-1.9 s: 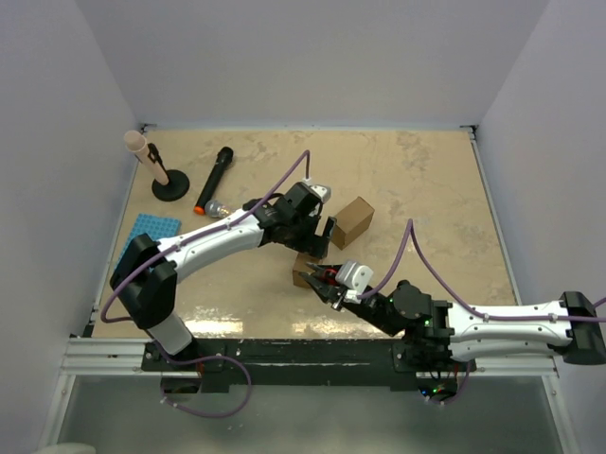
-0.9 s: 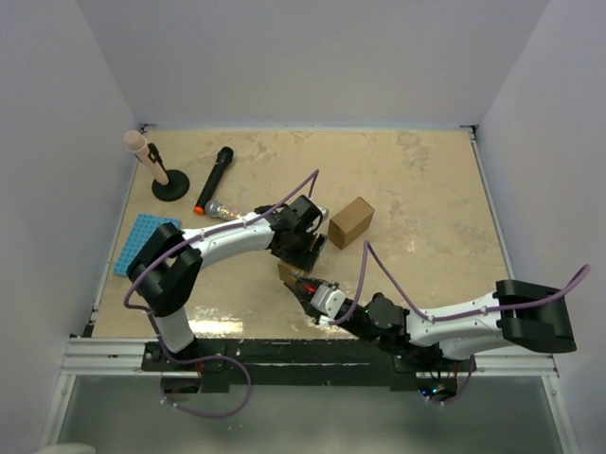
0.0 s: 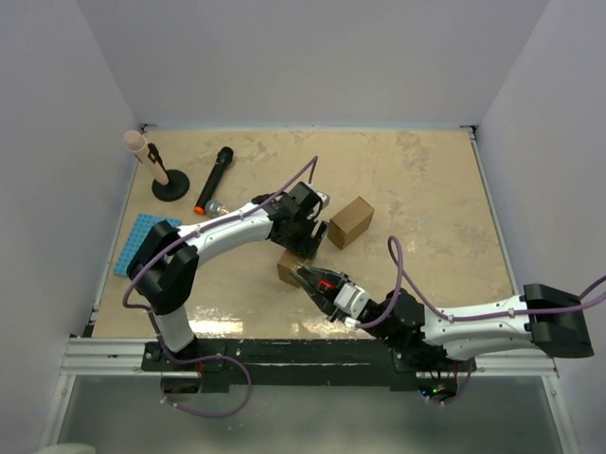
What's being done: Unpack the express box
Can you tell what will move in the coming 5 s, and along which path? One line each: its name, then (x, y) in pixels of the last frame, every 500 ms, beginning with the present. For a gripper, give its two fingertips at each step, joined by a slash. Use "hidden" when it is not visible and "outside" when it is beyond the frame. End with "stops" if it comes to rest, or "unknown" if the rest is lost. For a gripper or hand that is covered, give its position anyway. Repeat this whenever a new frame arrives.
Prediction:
red utility knife: (321, 282) (301, 287) (295, 279) (288, 274) (287, 274) (286, 273) (285, 270) (287, 269) (289, 269) (293, 269) (295, 270)
robot's right gripper: (289, 271)/(295, 263) (276, 281)/(280, 274) (271, 271)/(275, 263) (265, 270)/(268, 262) (265, 270)/(268, 262) (265, 268)/(268, 260) (264, 265)/(267, 257) (264, 263)/(268, 256) (267, 265)/(271, 257) (269, 263)/(272, 255) (272, 264)/(276, 256)

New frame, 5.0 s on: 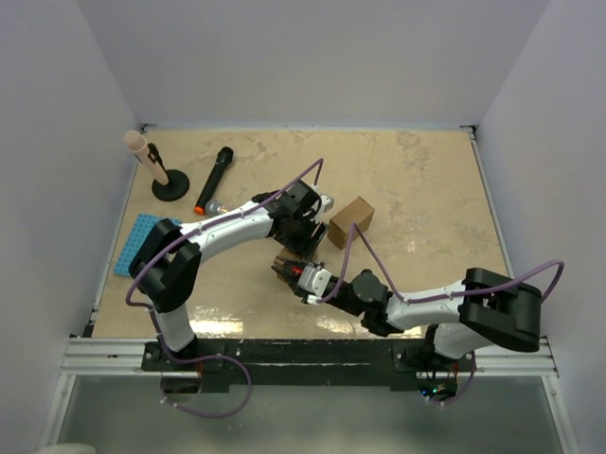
red utility knife: (295, 270) (291, 271) (288, 269) (290, 269) (296, 270) (303, 268) (306, 268) (310, 269) (315, 270) (320, 274) (326, 270)
robot's right gripper: (272, 264)/(276, 257) (267, 267)/(271, 260) (266, 266)/(270, 258) (269, 266)/(272, 258) (275, 267)/(278, 260) (281, 268)/(285, 261) (284, 269)/(287, 261) (288, 270)/(292, 263) (293, 271)/(296, 264) (297, 283)/(301, 276) (308, 265)/(313, 258)

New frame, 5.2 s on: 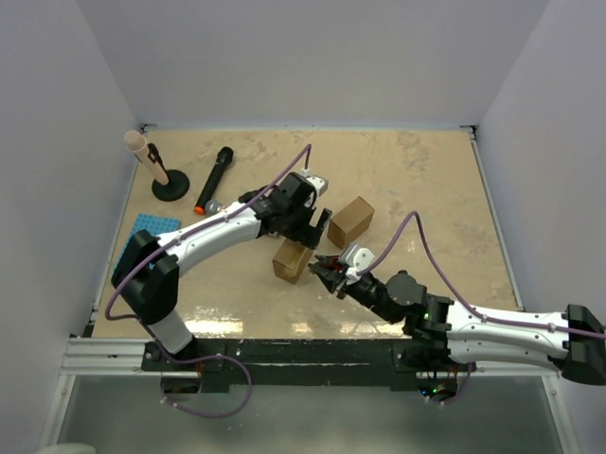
red utility knife: (329, 264) (307, 231) (296, 219) (288, 224) (283, 209) (281, 208) (273, 204) (238, 204) (226, 240) (224, 258) (226, 261)
robot's left gripper: (289, 229)/(317, 243) (250, 192)/(280, 197) (246, 196)/(270, 212) (280, 219)/(287, 240) (282, 230)/(285, 243) (285, 232)/(286, 235) (279, 225)/(280, 228) (238, 219)/(241, 218) (230, 254)/(233, 251) (230, 269)/(241, 255) (227, 253)/(242, 238)
robot's right gripper: (309, 263)/(314, 256) (291, 229)/(297, 224) (279, 215)/(284, 211) (272, 230)/(274, 227) (264, 217)/(265, 214) (263, 220)/(265, 216) (260, 217)/(271, 206) (293, 198)/(312, 184) (300, 223)/(319, 212) (301, 224)/(321, 213) (301, 231)/(322, 222)

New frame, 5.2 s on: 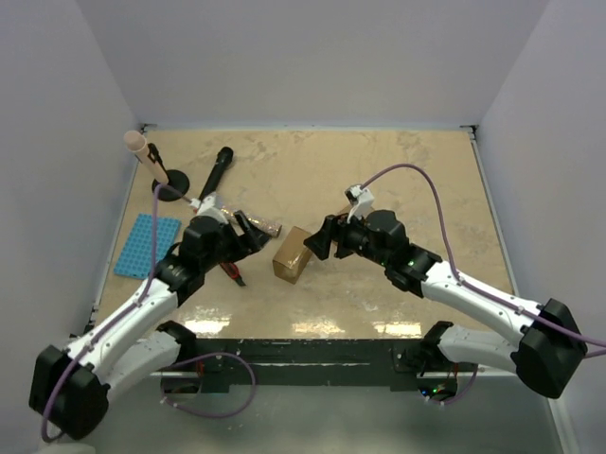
taped cardboard box: (294, 254) (294, 254) (294, 254) (299, 259) (309, 266) (313, 271) (317, 276) (314, 278) (308, 279) stops
robot's left gripper: (248, 244)/(269, 236) (264, 235)/(291, 237) (279, 235)/(308, 243) (282, 242)/(305, 251) (298, 249)/(315, 256) (303, 273)/(314, 274) (300, 272)/(312, 269) (291, 271)/(310, 266) (269, 257)/(292, 255) (263, 265)/(281, 265) (275, 263)/(290, 265)
robot's right gripper: (305, 240)/(326, 233) (319, 255)/(340, 250) (320, 264)/(340, 261) (320, 264)/(339, 261) (327, 256)/(346, 252) (330, 245)/(350, 240) (327, 254)/(348, 249) (325, 260)/(347, 255) (321, 264)/(330, 261) (313, 273)/(316, 272) (313, 273)/(316, 272)

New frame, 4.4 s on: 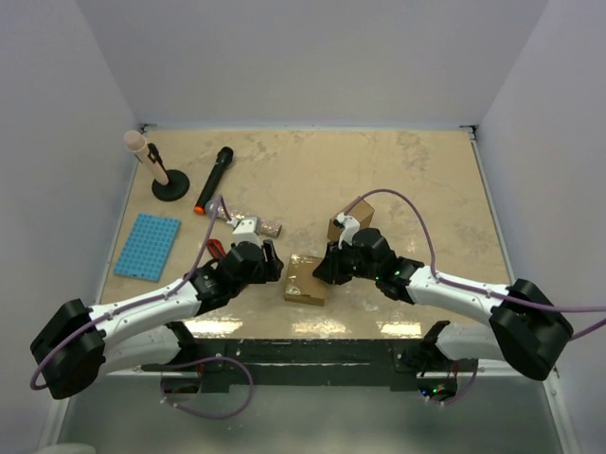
taped cardboard box: (306, 280) (306, 280) (306, 280) (306, 280) (306, 280) (307, 280) (313, 280) (316, 280) stops
robot's left gripper: (263, 263)/(281, 263) (272, 261)/(289, 262) (276, 266)/(289, 268) (277, 266)/(287, 267) (270, 271)/(277, 272) (268, 271)/(279, 272) (277, 278)/(288, 279) (285, 287)/(295, 288) (278, 281)/(290, 281) (284, 284)/(295, 286) (285, 279)/(296, 281)
robot's right gripper: (313, 272)/(317, 271) (312, 273)/(315, 272) (314, 275)/(317, 274) (313, 274)/(316, 273) (314, 274)/(316, 274) (318, 274)/(320, 274) (313, 261)/(323, 259) (312, 261)/(322, 259) (307, 276)/(314, 273) stops

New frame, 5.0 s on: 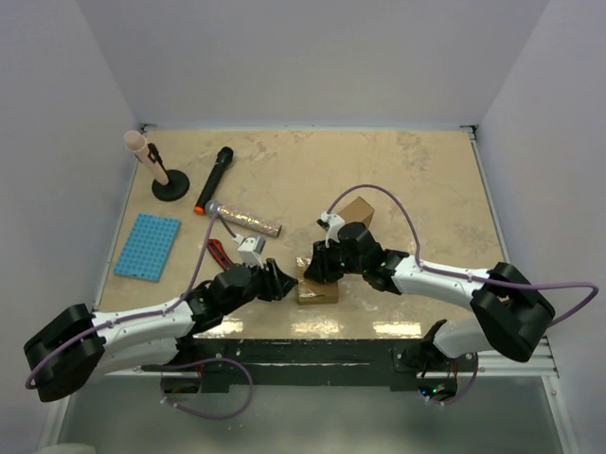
robot's left gripper: (285, 278)/(296, 280) (286, 281)/(297, 282) (293, 279)/(296, 280) (281, 285)/(289, 286) (281, 270)/(299, 271) (287, 269)/(295, 270) (294, 268)/(294, 268) (296, 267)/(296, 267) (298, 264)/(298, 264) (284, 269)/(284, 269) (273, 271)/(284, 272)

